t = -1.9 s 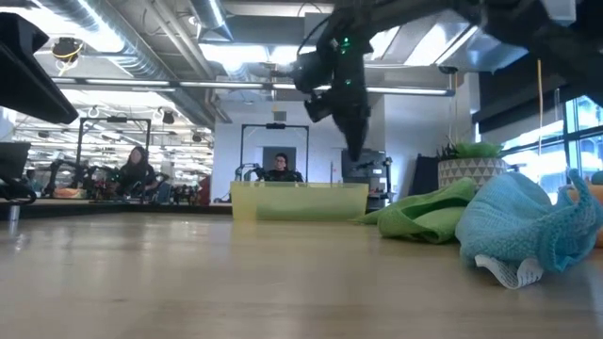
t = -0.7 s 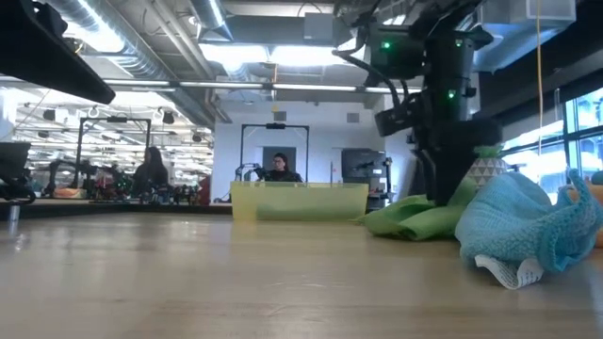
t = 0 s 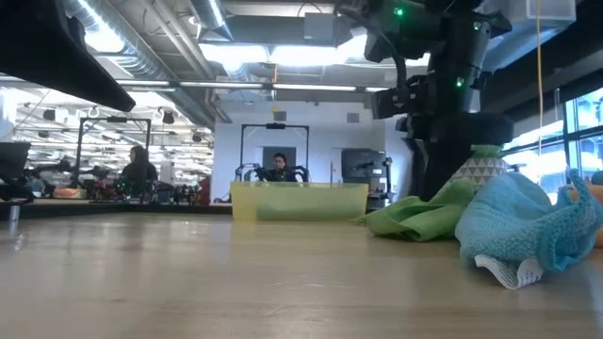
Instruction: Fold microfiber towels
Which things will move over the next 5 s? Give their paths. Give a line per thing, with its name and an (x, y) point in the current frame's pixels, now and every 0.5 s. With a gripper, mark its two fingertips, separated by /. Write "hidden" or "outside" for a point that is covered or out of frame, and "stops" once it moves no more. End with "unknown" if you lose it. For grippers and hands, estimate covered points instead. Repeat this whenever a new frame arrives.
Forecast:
green microfiber towel: (427, 214) (427, 213) (415, 205) (391, 209) (367, 213) (349, 216) stops
robot's left gripper: (131, 106)/(129, 106) (152, 98)/(151, 99) (246, 111)/(248, 112) (263, 109)/(266, 106) (253, 117)/(241, 122) (269, 118)/(262, 124) (278, 209)/(262, 224) (301, 196)/(284, 208) (302, 195)/(283, 199) (302, 234)/(281, 238) (284, 240)/(280, 241)
robot's right gripper: (424, 201)/(416, 196) (412, 209)/(409, 204) (370, 167)/(370, 167) (314, 101)/(314, 101) (282, 111)/(280, 112) (345, 150)/(336, 153) (441, 194)/(426, 193) (451, 205)/(435, 203) (452, 209)/(430, 208) (428, 191)/(406, 190) (430, 193)/(408, 191)

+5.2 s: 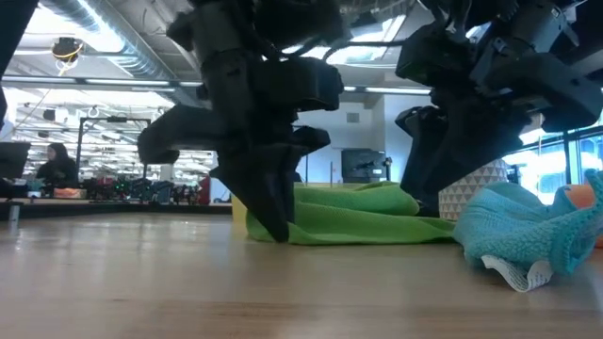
green microfiber towel: (347, 217) (323, 209) (303, 210) (303, 211) (305, 210) (303, 207) (297, 198) (269, 122) (264, 89) (260, 76) (205, 78)
robot's left gripper: (281, 238)/(281, 238) (234, 165)/(234, 165) (187, 166)/(187, 166) (196, 165)/(196, 165) (191, 165)/(191, 165) (173, 168)/(173, 168) (147, 162)/(147, 162) (115, 77)/(115, 77) outside outside outside
robot's right gripper: (426, 193)/(406, 191) (402, 180)/(384, 179) (433, 221)/(412, 213) (429, 221)/(398, 206) (452, 239)/(418, 227) (477, 246)/(458, 243) (462, 189)/(460, 189) outside outside outside outside

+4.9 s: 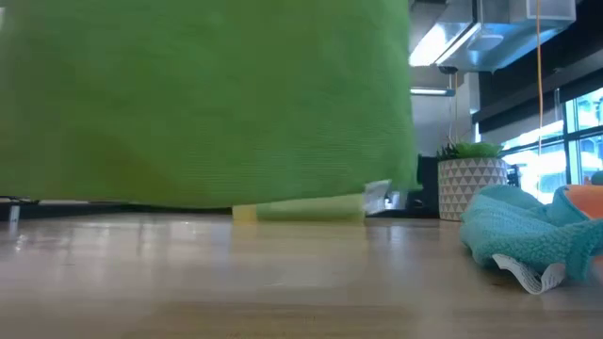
green microfiber towel: (198, 61) (233, 148) (218, 172) (227, 159) (209, 108) (161, 123) (165, 151) (169, 178) (166, 185) (165, 203) (165, 224)
robot's left gripper: outside outside (113, 88)/(113, 88) (126, 70)/(126, 70) outside outside (67, 41)/(67, 41) (70, 73)/(70, 73) (22, 80)/(22, 80) outside outside
robot's right gripper: outside (342, 50)/(342, 50) (304, 113)/(304, 113) (309, 90)/(309, 89) outside outside (293, 102)/(293, 102) (293, 131)/(293, 130) (335, 164)/(335, 164) (373, 170)/(373, 170) (397, 213)/(393, 214)

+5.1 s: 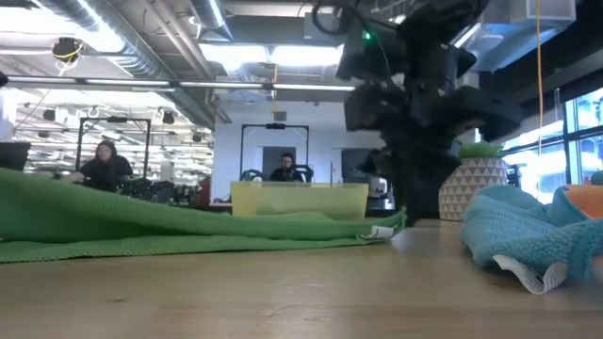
green microfiber towel: (165, 229) (168, 235) (169, 237) (168, 236) (172, 237) (179, 236) (184, 235) (184, 235) (181, 238) (174, 243) (168, 247)
robot's left gripper: outside outside outside outside (78, 142)/(59, 147) (63, 218)/(48, 227) (44, 223)/(43, 218) (86, 159)/(70, 161) (55, 232)/(44, 239) (13, 251)/outside (53, 179)/outside
robot's right gripper: (408, 226)/(404, 227) (448, 233)/(443, 234) (416, 205)/(414, 205) (316, 139)/(315, 139) (301, 214)/(301, 214) (308, 235)/(307, 234) (296, 203)/(296, 202) (240, 110)/(240, 111) (187, 205)/(188, 205) (231, 192)/(231, 192) (351, 234)/(307, 214)

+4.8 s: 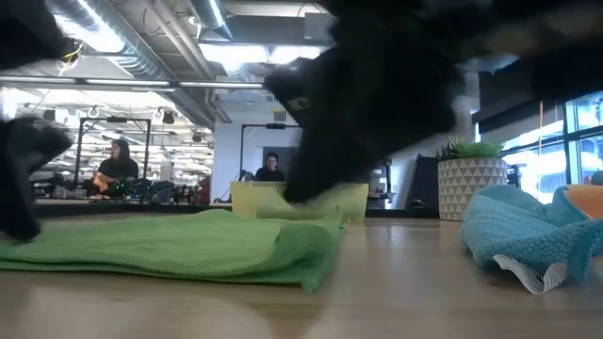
green microfiber towel: (170, 247) (165, 247) (160, 248) (155, 249) (155, 249) (155, 248) (161, 218) (178, 198) (192, 201) (202, 206) (211, 211)
robot's left gripper: (34, 234)/outside (28, 176)/outside (17, 198)/outside (25, 236)/outside (7, 204)/outside (53, 224)/outside (25, 170)/(11, 177) (72, 131)/(72, 131) (144, 180)/(143, 181) (162, 186)/(162, 187) (169, 184)/(167, 192)
robot's right gripper: (297, 202)/(288, 200) (346, 249)/(279, 201) (318, 311)/(274, 269) (312, 321)/(307, 317) (311, 321)/(309, 319) (299, 314)/(297, 312) (321, 263)/(320, 262) (334, 147)/(333, 147) (291, 174)/(290, 174) (291, 196)/(290, 195) (296, 218)/(295, 213)

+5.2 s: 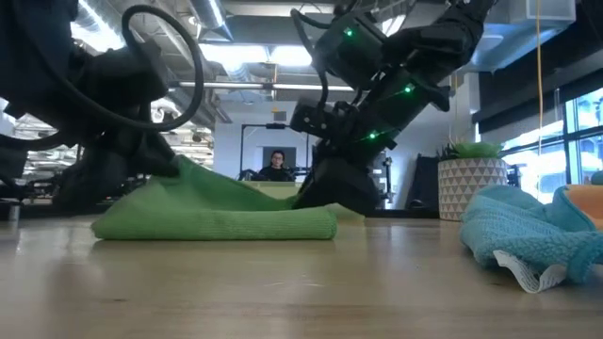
green microfiber towel: (215, 213) (215, 219) (219, 222) (226, 223) (234, 224) (236, 224) (238, 223) (239, 223) (230, 222) (231, 212) (256, 196)
robot's left gripper: (177, 162)/(176, 172) (149, 191)/(148, 201) (174, 150)/(175, 158) (184, 181)/(184, 189) (179, 200)/(180, 207) (143, 186)/(141, 192) (127, 171)/(122, 176) (106, 172)/(99, 177) stops
robot's right gripper: (296, 212)/(296, 204) (302, 214)/(304, 206) (306, 202)/(308, 192) (246, 163)/(248, 159) (268, 224)/(268, 220) (275, 230)/(274, 225) (253, 213)/(249, 198) (249, 242)/(248, 224) (244, 262)/(245, 250) (232, 273)/(234, 267) (252, 231)/(252, 231)

